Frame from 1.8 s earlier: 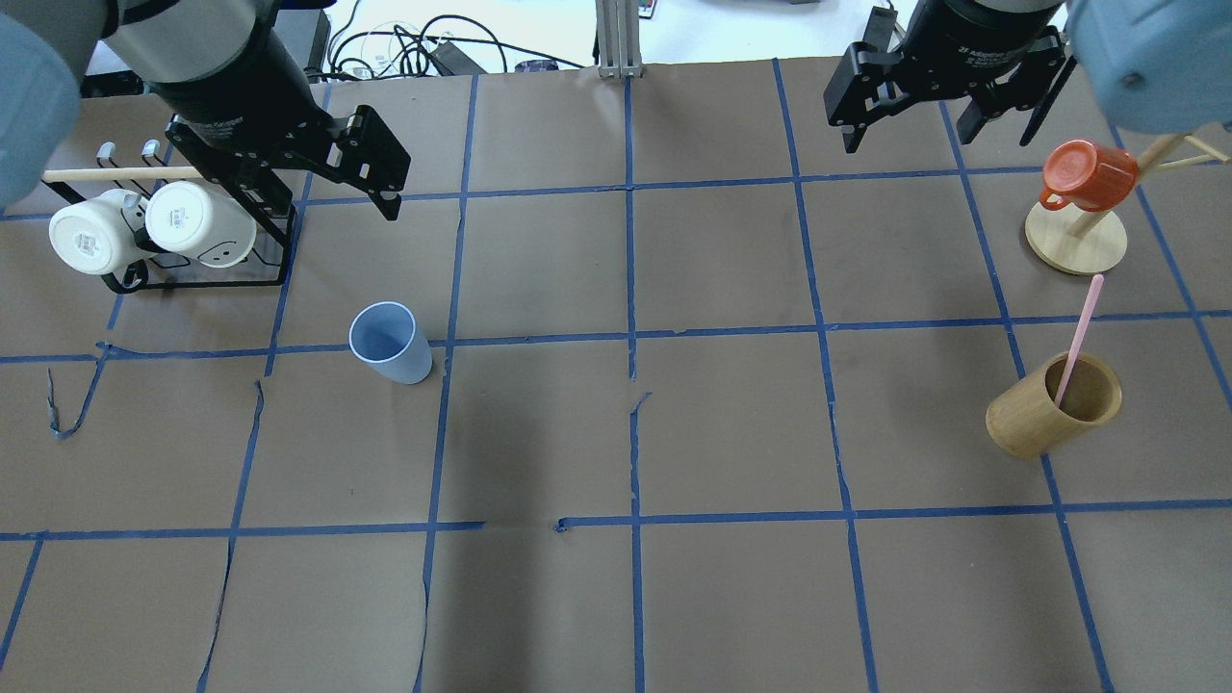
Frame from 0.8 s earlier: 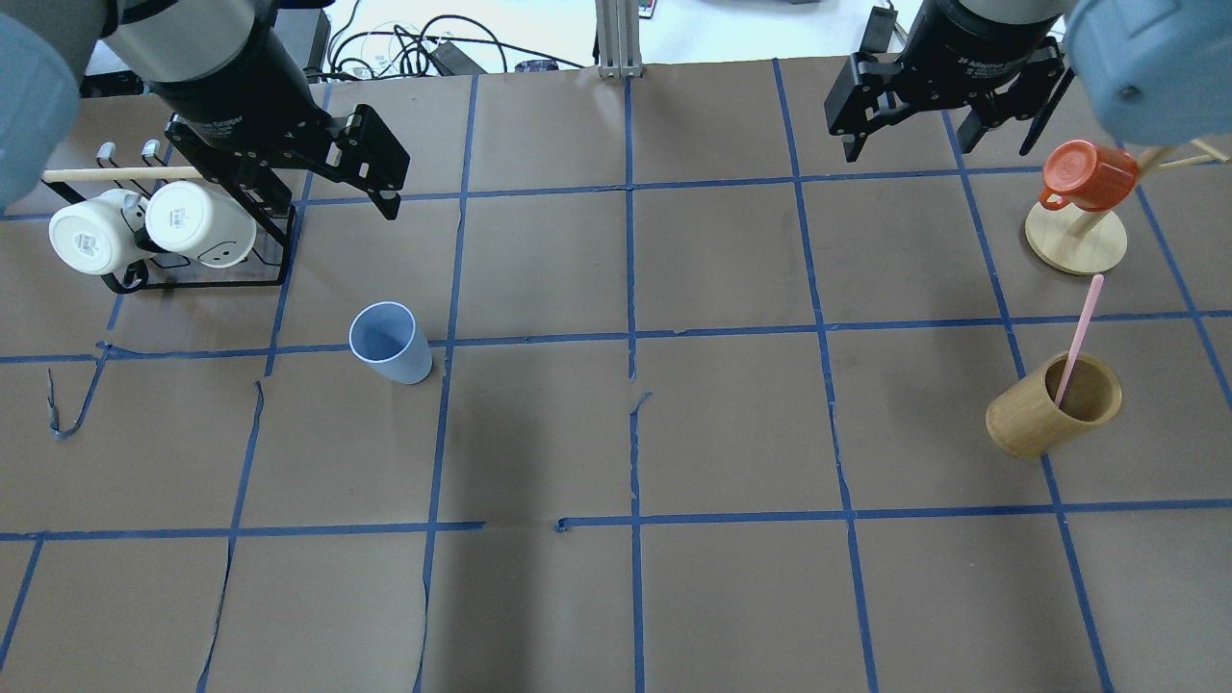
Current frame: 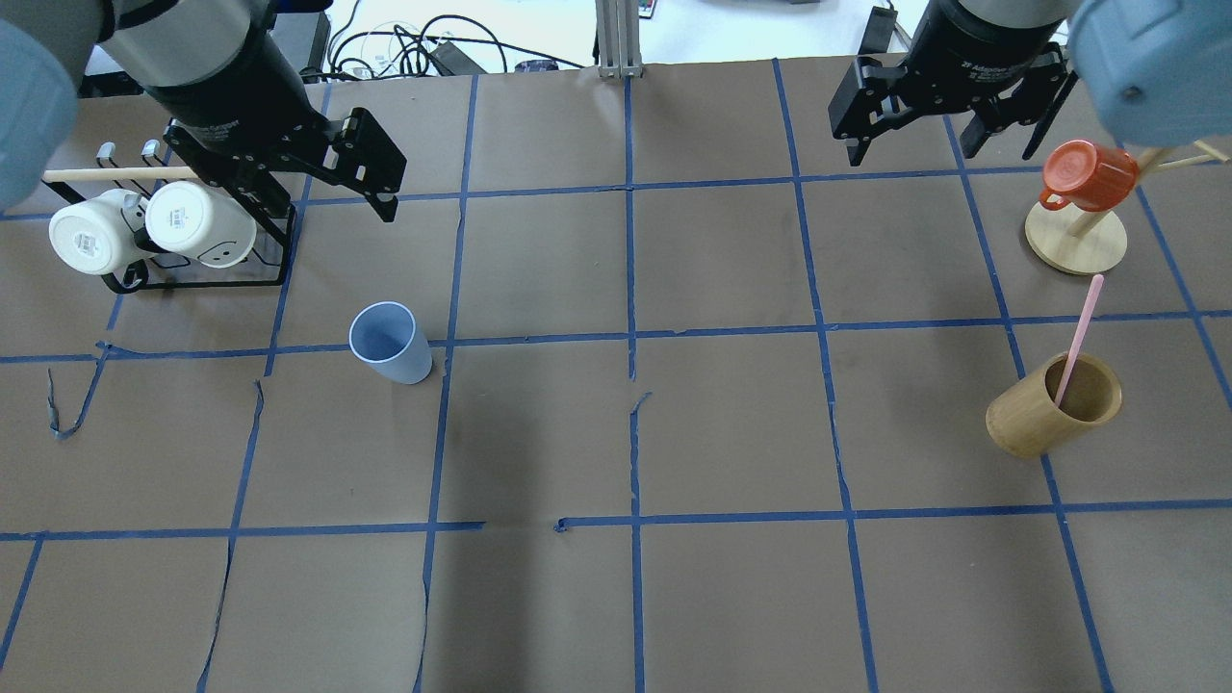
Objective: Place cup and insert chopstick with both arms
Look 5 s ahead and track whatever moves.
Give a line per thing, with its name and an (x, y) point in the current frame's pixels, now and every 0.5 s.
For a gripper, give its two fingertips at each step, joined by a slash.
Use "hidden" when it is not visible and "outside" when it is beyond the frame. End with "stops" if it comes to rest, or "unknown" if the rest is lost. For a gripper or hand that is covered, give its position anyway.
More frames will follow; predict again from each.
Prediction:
light blue cup: (391, 343) (391, 343) (391, 343) (391, 343) (393, 337) (423, 312) (532, 303) (604, 326) (623, 333) stops
robot's left gripper: (288, 208)/(388, 211) (330, 237)/(417, 240) (370, 301)/(443, 309) (380, 318)/(442, 329) (407, 323)/(425, 326) (433, 290)/(437, 291) (564, 278)/(567, 279) (628, 316)/(631, 317) (641, 316)/(649, 318) (580, 256)/(650, 268) (404, 225)/(494, 225)
robot's right gripper: (857, 155)/(961, 148) (858, 156)/(961, 150) (859, 157)/(962, 151) (859, 161)/(962, 155) (919, 184)/(1021, 184) (1000, 236)/(1100, 237) (1044, 285)/(1140, 286) (1053, 304)/(1142, 295) (1044, 302)/(1128, 290) (1048, 306)/(1121, 295) (1051, 313)/(1114, 304)

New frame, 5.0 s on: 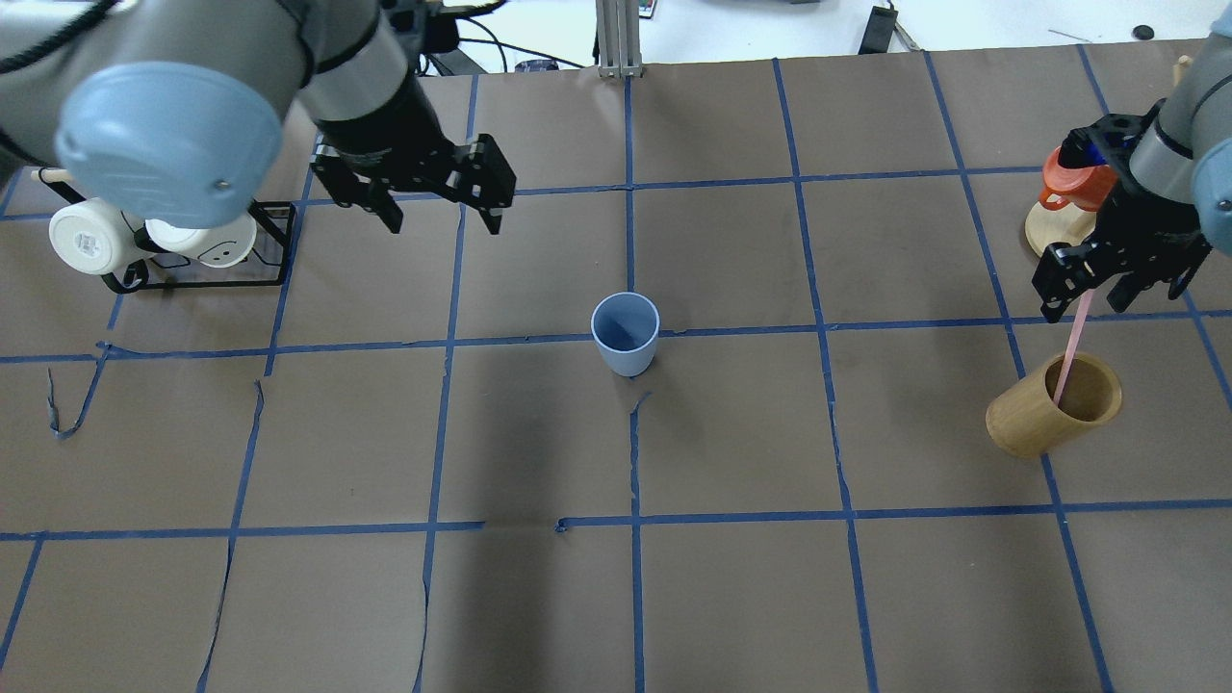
pink chopstick: (1074, 350) (1074, 350) (1074, 350) (1083, 343) (1100, 330) (1116, 316) (936, 241) (725, 208) (640, 210) (637, 239) (635, 265)
robot's left gripper: (404, 225)/(494, 225) (311, 229)/(409, 226) (302, 238)/(402, 234) stops
robot's right gripper: (1051, 313)/(1114, 304) (1055, 316)/(1108, 308) (1059, 315)/(1090, 311) (1065, 322)/(1081, 320) (1082, 314)/(1091, 313) (1134, 237)/(1143, 236) (953, 160)/(964, 158) (723, 144)/(733, 144) (634, 167)/(644, 168) (634, 200)/(643, 201) (635, 229)/(644, 229)

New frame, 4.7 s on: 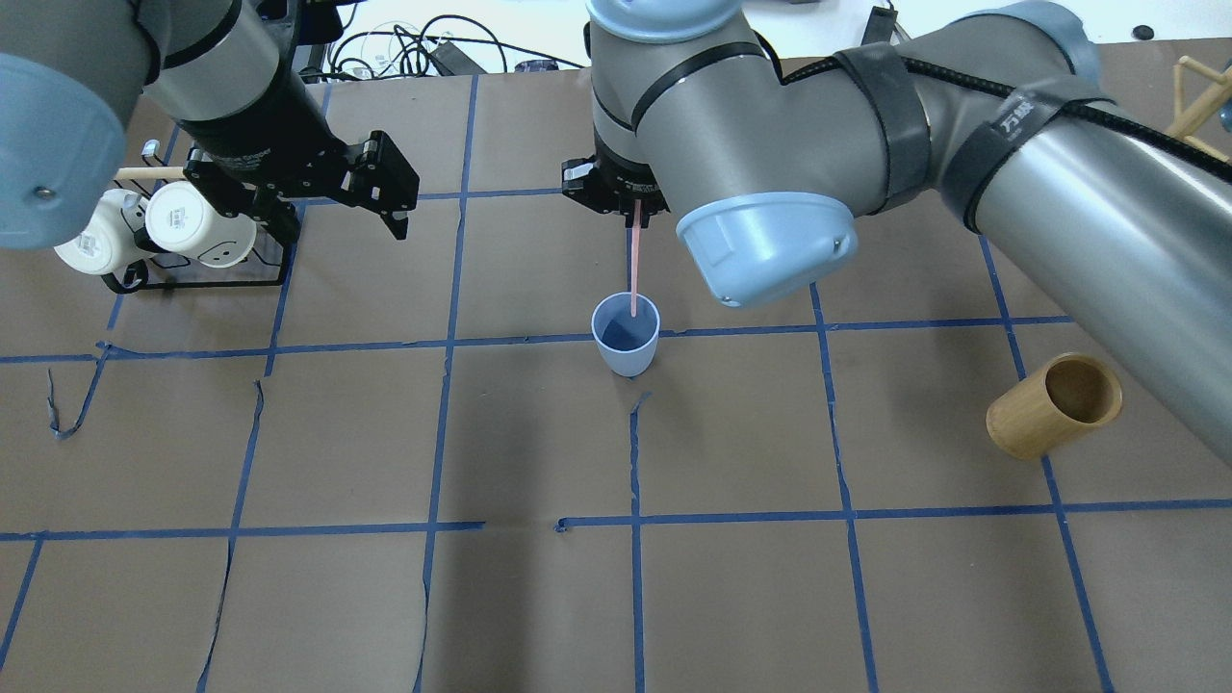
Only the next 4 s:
pink chopstick: (635, 252) (634, 274) (628, 289) (609, 287) stops
robot's right gripper: (635, 215)/(644, 215) (634, 238)/(643, 238) (614, 243)/(654, 244) (613, 159)/(703, 164) (747, 157)/(841, 149) (792, 206)/(890, 199) stops

